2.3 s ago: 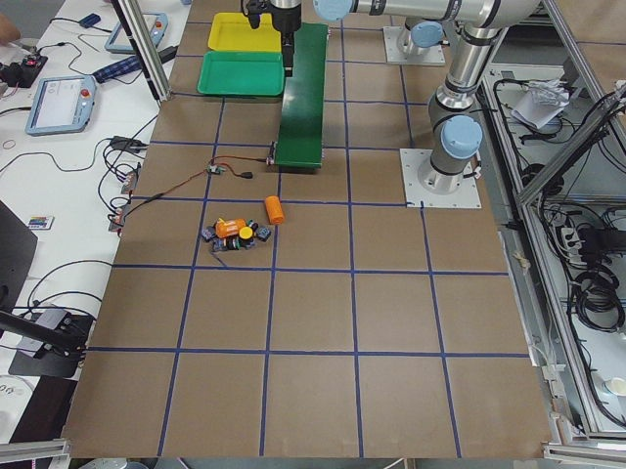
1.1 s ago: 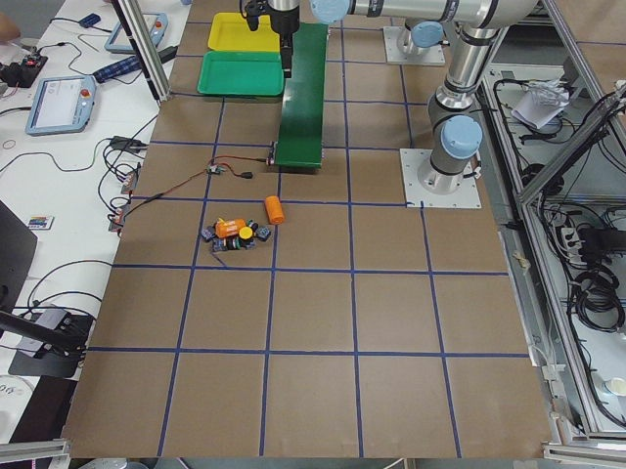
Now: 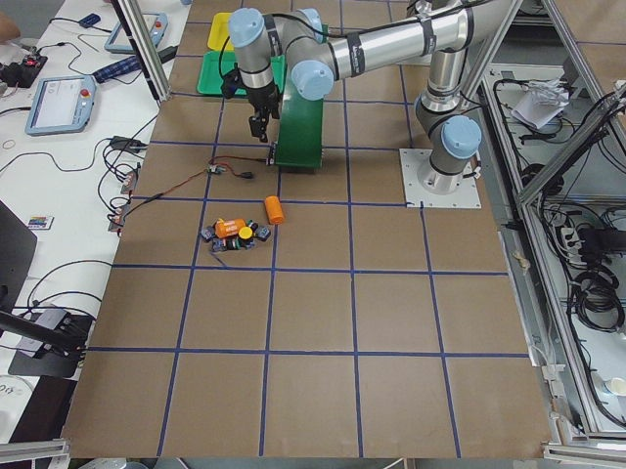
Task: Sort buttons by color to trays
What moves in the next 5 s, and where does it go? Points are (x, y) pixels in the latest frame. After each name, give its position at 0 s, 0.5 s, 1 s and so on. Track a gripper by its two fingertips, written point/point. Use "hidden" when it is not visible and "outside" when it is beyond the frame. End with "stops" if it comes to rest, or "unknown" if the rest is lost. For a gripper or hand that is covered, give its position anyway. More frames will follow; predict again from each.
plain orange cylinder: (274, 209) (274, 209) (274, 209) (274, 209) (274, 209) (275, 208) (286, 183) (293, 163) (300, 144) (302, 137) (303, 134)
robot's left gripper: (265, 141)/(276, 120) (249, 184)/(269, 166) (258, 202)/(280, 189) (264, 207)/(287, 195) (262, 214)/(286, 202) (265, 212)/(281, 205) (278, 185)/(291, 179) (287, 140)/(300, 136) (294, 139)/(307, 136) (292, 138)/(311, 132) (279, 146)/(303, 135)

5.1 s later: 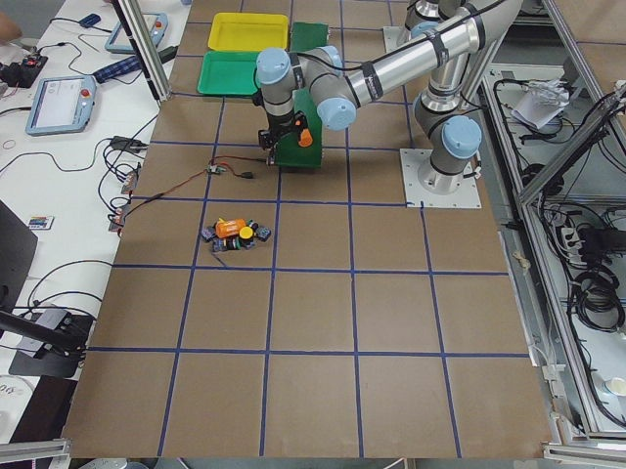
plain orange cylinder: (303, 134) (303, 130) (302, 127) (303, 123) (303, 120) (304, 116) (304, 113) (304, 110) (304, 107) (304, 103) (304, 100)
yellow push button: (246, 237) (246, 237) (246, 237) (246, 237) (246, 237) (247, 230) (257, 204) (280, 163) (297, 134) stops
robot's left gripper: (275, 151)/(298, 139) (249, 189)/(266, 168) (244, 225)/(252, 200) (248, 245)/(253, 219) (249, 248)/(252, 223) (251, 239)/(252, 229) (263, 210)/(263, 200) (289, 161)/(290, 152) (303, 136)/(303, 128) (304, 138)/(304, 130) (300, 135)/(302, 114)

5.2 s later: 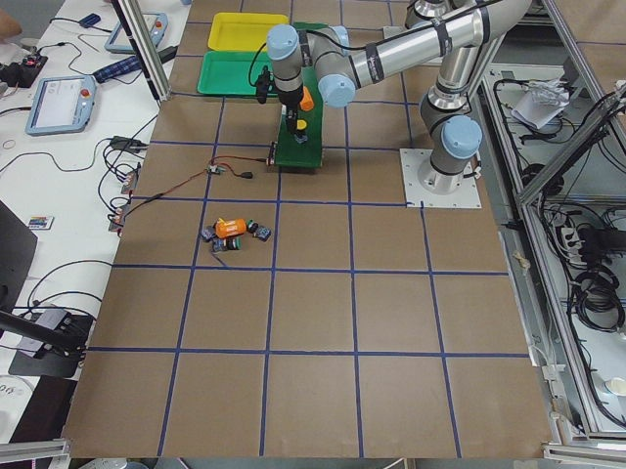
plain orange cylinder: (304, 99) (305, 94) (305, 91) (305, 88) (306, 85) (306, 82) hidden hidden hidden hidden hidden
yellow push button: (301, 131) hidden hidden (301, 117) (302, 115) (302, 111) hidden hidden hidden hidden hidden
orange cylinder with white print: (230, 228) (230, 228) (230, 228) (230, 228) (230, 227) (230, 227) (245, 203) (266, 172) (286, 141) (293, 134) (296, 135)
robot's left gripper: (294, 133)/(296, 111) (261, 166)/(261, 143) (223, 213)/(226, 189) (229, 234)/(228, 209) (232, 237)/(230, 213) (233, 235)/(232, 219) (232, 231)/(231, 218) (249, 186)/(247, 174) (288, 144)/(286, 133) (295, 140)/(288, 131) (304, 136)/(293, 130)

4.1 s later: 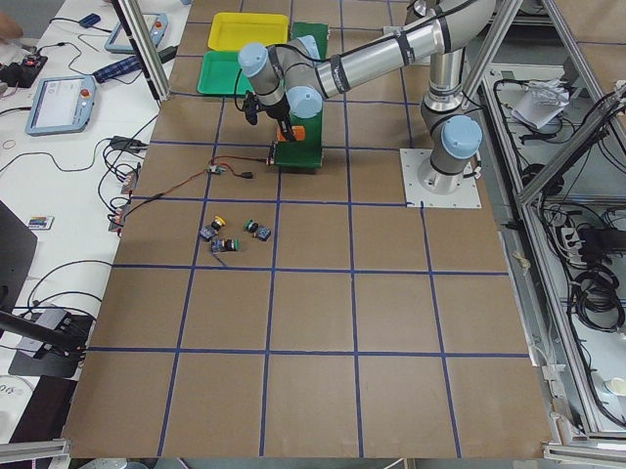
plain orange cylinder: hidden hidden hidden hidden hidden (307, 57) (307, 54) (306, 51) (306, 48) (307, 46) (307, 43)
yellow push button: hidden hidden hidden hidden hidden (305, 83) (305, 80) (305, 78) (305, 74) (306, 71) (306, 68)
orange cylinder with white print: (291, 134) (294, 134) (297, 135) hidden hidden hidden hidden (298, 117) (299, 114) (299, 111) (300, 107)
green push button: (258, 231) (258, 231) (258, 231) (258, 231) (258, 231) (258, 231) (258, 231) (258, 231) (263, 215) (272, 189) (280, 163)
robot's left gripper: (293, 141)/(291, 130) (296, 140)/(288, 132) (306, 135)/(295, 130) (308, 138)/(294, 132) (296, 150)/(282, 135) (283, 195)/(277, 172) (265, 228)/(273, 205) (256, 241)/(273, 221) (259, 241)/(271, 228) (261, 223)/(269, 216) (275, 176)/(286, 173)

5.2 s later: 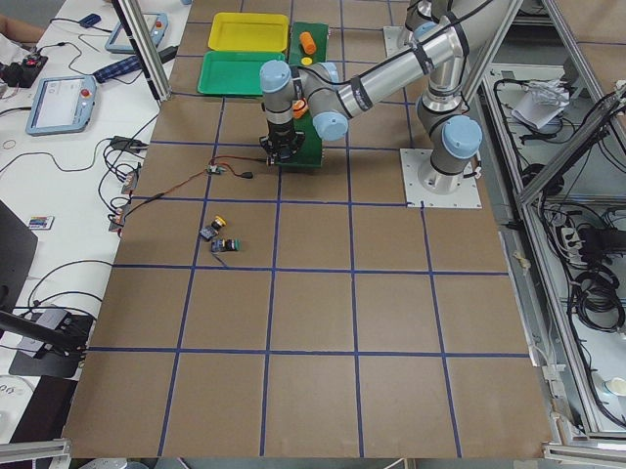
plain orange cylinder: (307, 42) (307, 39) (307, 37) (307, 35) (307, 33) (307, 30) (307, 28) (308, 26) (309, 24) (309, 21) (307, 18)
yellow push button: (306, 66) (306, 64) hidden hidden (307, 56) (307, 53) (307, 50) (308, 47) (308, 45) (308, 44) (298, 34)
orange cylinder with white print: (300, 106) (301, 102) (301, 99) (302, 96) (302, 93) (303, 90) (303, 87) (303, 84) (304, 81) (304, 78) hidden
green push button: (284, 151) (293, 142) (294, 138) hidden hidden hidden (296, 123) (296, 121) hidden hidden hidden
yellow push button: (211, 229) (211, 229) (211, 229) (211, 229) (211, 229) (211, 229) (211, 229) (210, 229) (219, 211) (230, 190) (252, 169)
robot's left gripper: (280, 160)/(291, 158) (291, 151)/(302, 149) (282, 142)/(303, 140) (248, 158)/(276, 155) (205, 195)/(234, 194) (194, 226)/(222, 224) (200, 230)/(227, 228) (203, 229)/(228, 227) (209, 228)/(222, 227) (222, 204)/(234, 201) (259, 162)/(270, 157)
robot's right gripper: outside outside (313, 11)/outside (315, 30)/(314, 17) (312, 31)/(311, 18) (310, 32)/(310, 19) (310, 35)/(310, 22) (307, 42)/(307, 29) (308, 46)/(308, 33) (309, 47)/(309, 37) (303, 39)/(303, 32)

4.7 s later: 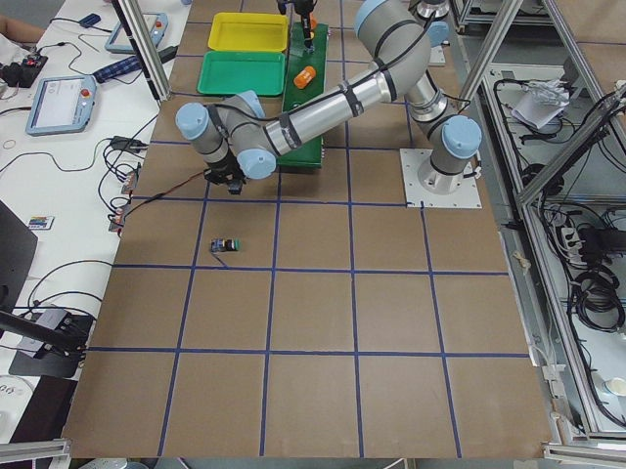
yellow push button: (308, 43) (293, 30) (278, 18) (272, 26) (265, 33) (259, 40) stops
orange cylinder with white print: (304, 77) hidden hidden hidden hidden (306, 62) (306, 60) (307, 56) (308, 54) stops
yellow push button: (234, 183) (262, 161) (288, 142) hidden hidden hidden (299, 130) (299, 127) (300, 123) (300, 119) (301, 116)
robot's left gripper: (232, 187)/(244, 183) (268, 153)/(280, 149) (285, 145)/(296, 141) (290, 145)/(305, 139) (266, 148)/(291, 139) (236, 171)/(264, 166) (220, 215)/(250, 213) (217, 235)/(247, 229) (216, 245)/(241, 229) (216, 254)/(231, 232) (220, 254)/(231, 232)
robot's right gripper: (308, 45)/(308, 39) (297, 34)/(297, 28) (279, 19)/(277, 13) (263, 16)/(261, 10) (266, 17)/(263, 5) (281, 15)/(277, 4) (303, 18)/(301, 6) (313, 19)/(310, 7) (317, 18)/(307, 8) (321, 19)/(306, 11) (319, 19)/(300, 15)

